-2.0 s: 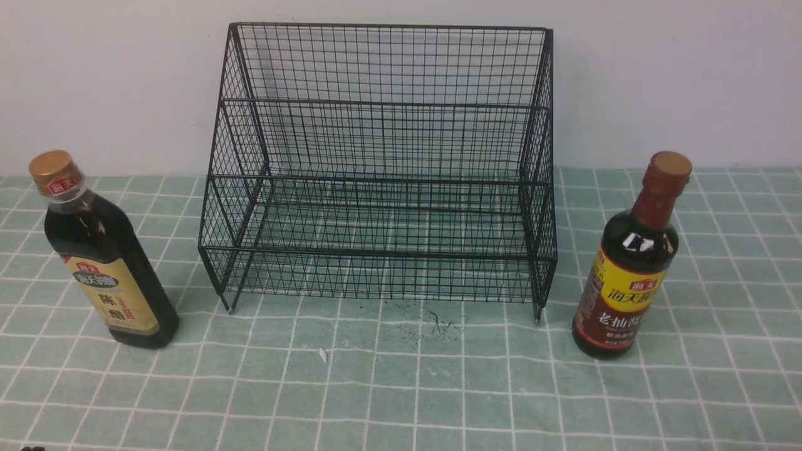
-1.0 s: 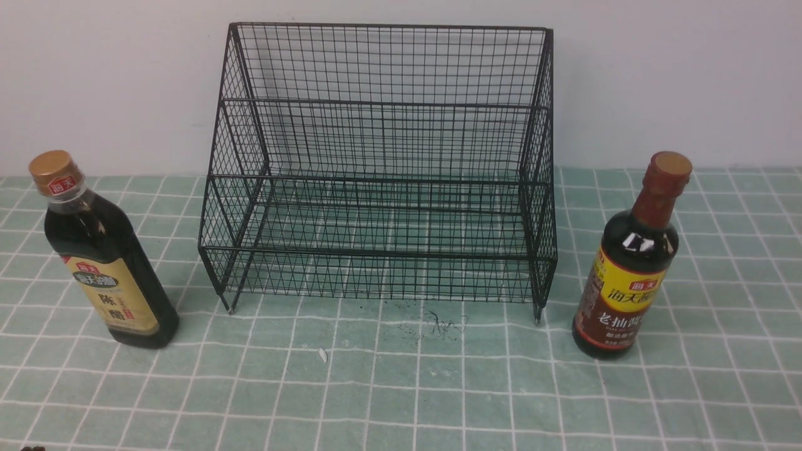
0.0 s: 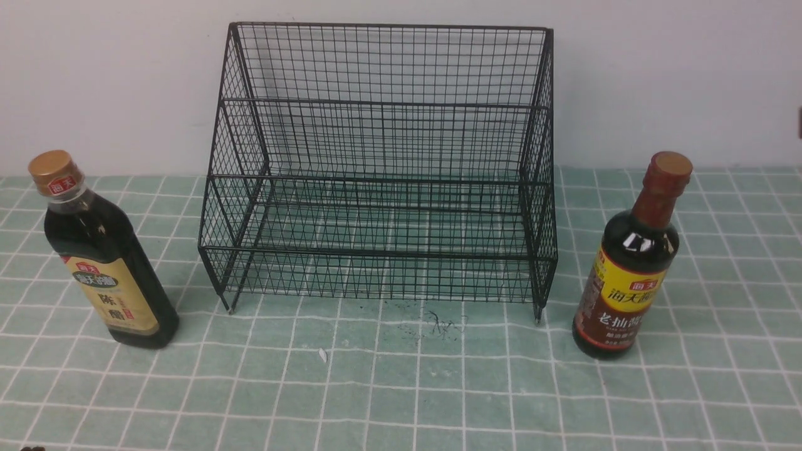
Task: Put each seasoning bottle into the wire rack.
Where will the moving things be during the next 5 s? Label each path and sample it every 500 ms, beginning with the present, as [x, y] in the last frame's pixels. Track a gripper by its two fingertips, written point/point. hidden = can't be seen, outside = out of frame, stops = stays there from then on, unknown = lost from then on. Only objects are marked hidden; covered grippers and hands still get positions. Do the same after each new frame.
dark soy sauce bottle with yellow and brown label: [630, 259] [631, 259] [647, 247] [679, 168] [573, 62] [522, 98] [514, 141] [497, 145] stops
robot's right gripper: outside [639, 177]/[706, 157] [641, 206]/[669, 197] [715, 51]/[751, 38] outside [532, 3]/outside [514, 73]/[536, 67] outside outside outside outside

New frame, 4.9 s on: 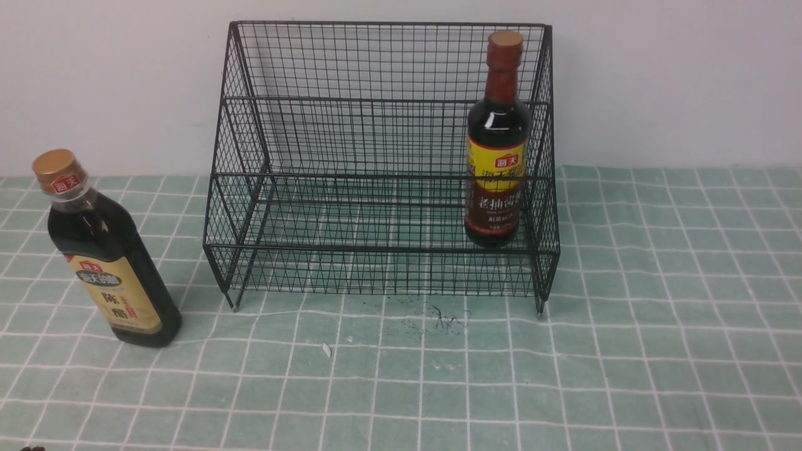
vinegar bottle with gold cap and beige label: [105, 256] [105, 256] [105, 256] [105, 256] [105, 256] [105, 256] [105, 256] [100, 246] [91, 163] [149, 53] [242, 61]
robot's left gripper: [31, 449]/[31, 449] [31, 449]/[31, 449] [31, 449]/[31, 449] [20, 422]/[20, 422] outside outside outside/[63, 108] [34, 147]/[73, 142] outside outside outside

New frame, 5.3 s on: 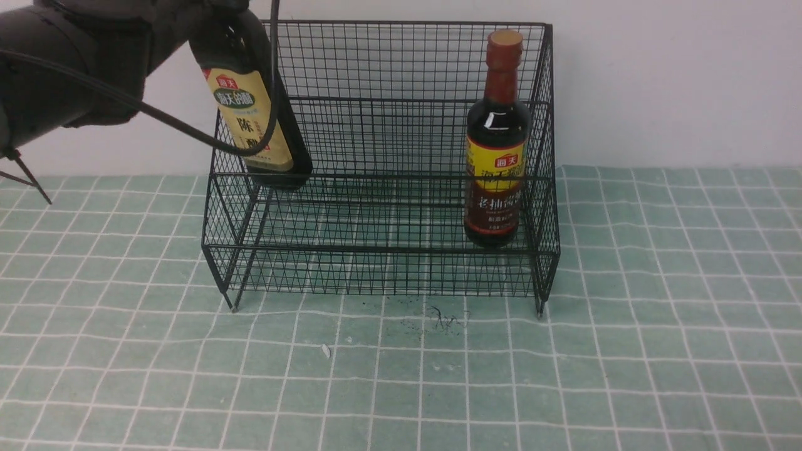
vinegar bottle with gold cap and beige label: [247, 85] [264, 107] [281, 130] [316, 138] [306, 139] [300, 138] [296, 136] stops
robot's left gripper: outside outside outside outside [287, 28]/[288, 28] [263, 117]/[264, 117] [268, 124]/[269, 124] [242, 104]/[242, 104] [157, 187]/[158, 187] [14, 200]/[15, 200] outside

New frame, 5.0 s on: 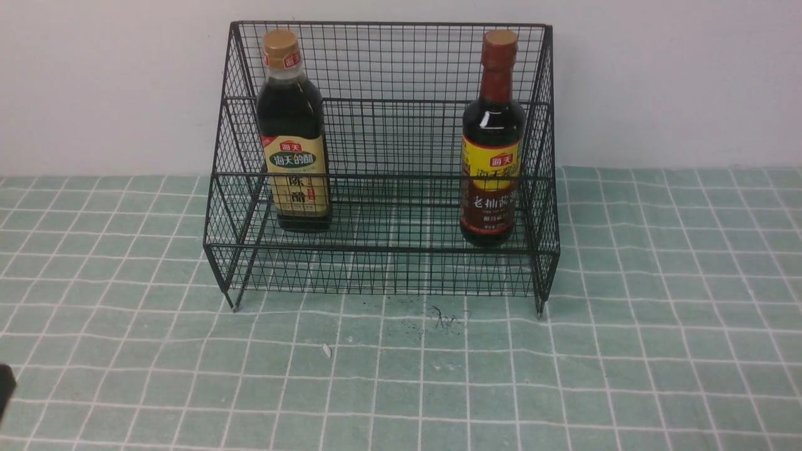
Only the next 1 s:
robot's left gripper: outside [55, 448]/[56, 448] [55, 448]/[56, 448]

